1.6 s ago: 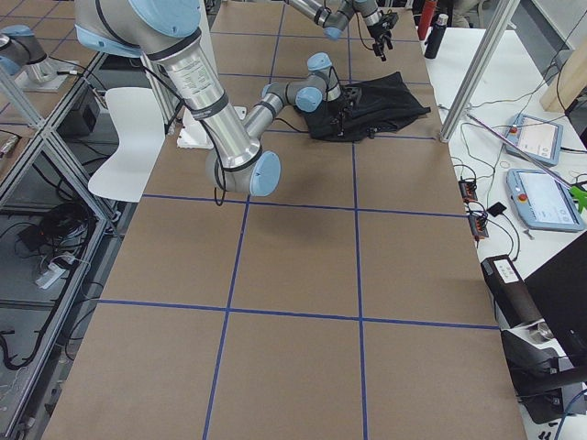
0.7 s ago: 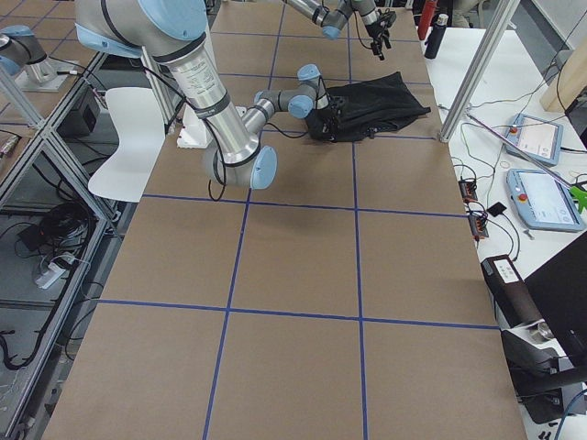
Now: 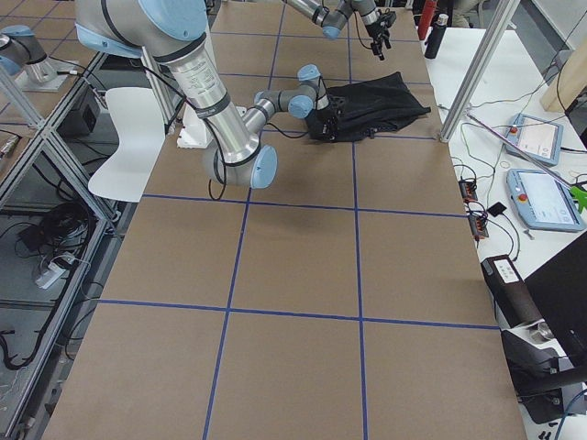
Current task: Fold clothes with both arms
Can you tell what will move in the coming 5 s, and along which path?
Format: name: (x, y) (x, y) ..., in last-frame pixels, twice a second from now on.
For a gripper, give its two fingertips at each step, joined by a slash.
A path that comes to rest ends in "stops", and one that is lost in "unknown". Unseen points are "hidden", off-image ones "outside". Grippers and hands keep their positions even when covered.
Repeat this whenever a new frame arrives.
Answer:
black T-shirt: (364, 109) (364, 109) (360, 111) (350, 116) (339, 121) (337, 122) stops
robot's right gripper: (337, 135)/(335, 141) (336, 135)/(335, 140) (335, 138)/(335, 138) (320, 138)/(320, 138) (292, 133)/(292, 133) (291, 130)/(290, 134) (310, 117)/(307, 131) (325, 110)/(322, 120) (314, 115)/(313, 121) (305, 121)/(305, 125) (304, 128)/(304, 131)

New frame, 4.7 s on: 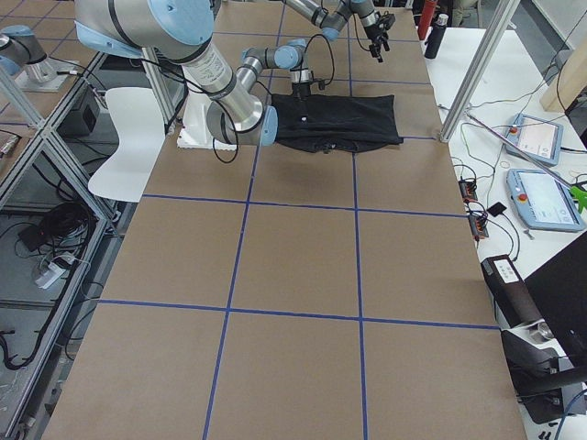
robot's right gripper: (305, 123)/(304, 127) (304, 131)/(305, 133) (303, 146)/(305, 149) (302, 148)/(303, 152) (326, 122)/(327, 132) (357, 113)/(358, 126) (366, 118)/(368, 130) (366, 125)/(367, 132) (365, 129)/(365, 131) (363, 130)/(363, 130) (359, 145)/(359, 145)

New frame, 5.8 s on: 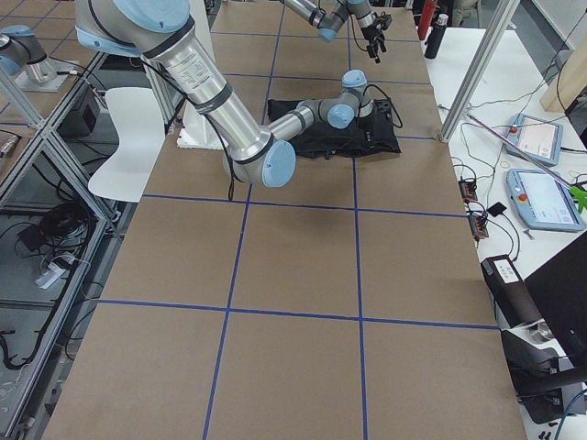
robot's left gripper: (384, 53)/(378, 63) (381, 54)/(375, 63) (353, 63)/(348, 69) (313, 79)/(310, 83) (286, 89)/(284, 96) (277, 96)/(276, 102) (272, 98)/(270, 104) (270, 100)/(268, 105) (270, 103)/(268, 108) (271, 105)/(271, 106) (276, 101)/(276, 101)
robot's right gripper: (372, 144)/(373, 149) (370, 129)/(371, 145) (341, 134)/(342, 150) (315, 137)/(315, 154) (303, 138)/(302, 155) (302, 137)/(301, 155) stops

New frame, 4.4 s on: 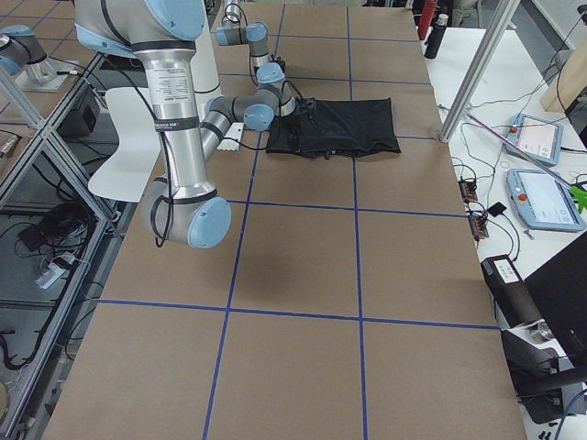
robot's right gripper: (301, 136)/(300, 153) (300, 136)/(299, 153) (291, 133)/(286, 150) (294, 130)/(289, 146) (300, 133)/(297, 147) (305, 140)/(302, 151) (307, 144)/(305, 153) (308, 147)/(306, 156) (308, 147)/(307, 153) stops

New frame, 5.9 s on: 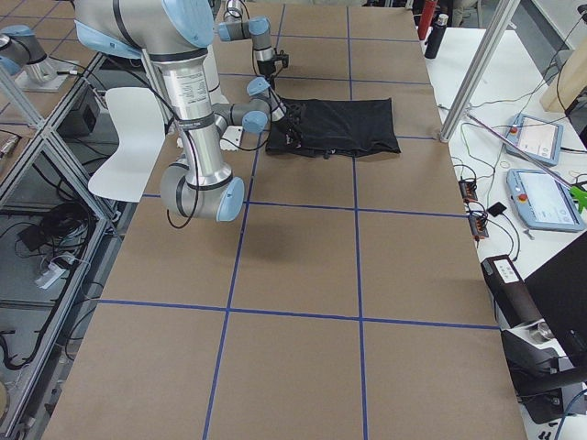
robot's left gripper: (274, 101)/(274, 101) (274, 101)/(274, 101) (274, 101)/(274, 101) (274, 101)/(274, 101) (274, 100)/(274, 101) (270, 87)/(270, 87) (264, 69)/(264, 69) (282, 71)/(282, 71) (307, 75)/(307, 75) (336, 73)/(336, 73) (356, 81)/(356, 81)
robot's right gripper: (303, 144)/(302, 149) (302, 146)/(301, 151) (302, 149)/(301, 155) (301, 151)/(300, 154) (301, 152)/(301, 152) (294, 146)/(294, 146) (282, 138)/(282, 139) (291, 136)/(291, 137) (311, 135)/(311, 135) (328, 136)/(328, 137) (339, 139)/(339, 139)

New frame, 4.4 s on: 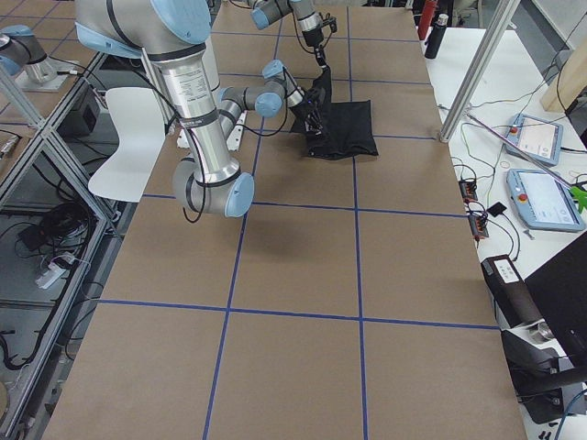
robot's left gripper: (329, 73)/(329, 73) (353, 78)/(353, 78) (365, 93)/(365, 93) (372, 87)/(372, 91) (373, 55)/(367, 65) (372, 51)/(366, 61) stops
robot's right gripper: (325, 136)/(325, 137) (338, 138)/(337, 138) (347, 143)/(346, 143) (355, 136)/(353, 143) (346, 109)/(343, 123) (327, 115)/(330, 123) (328, 120)/(333, 124) (332, 128)/(338, 128) (360, 128)/(364, 128) (389, 136)/(393, 137) (381, 118)/(389, 122)

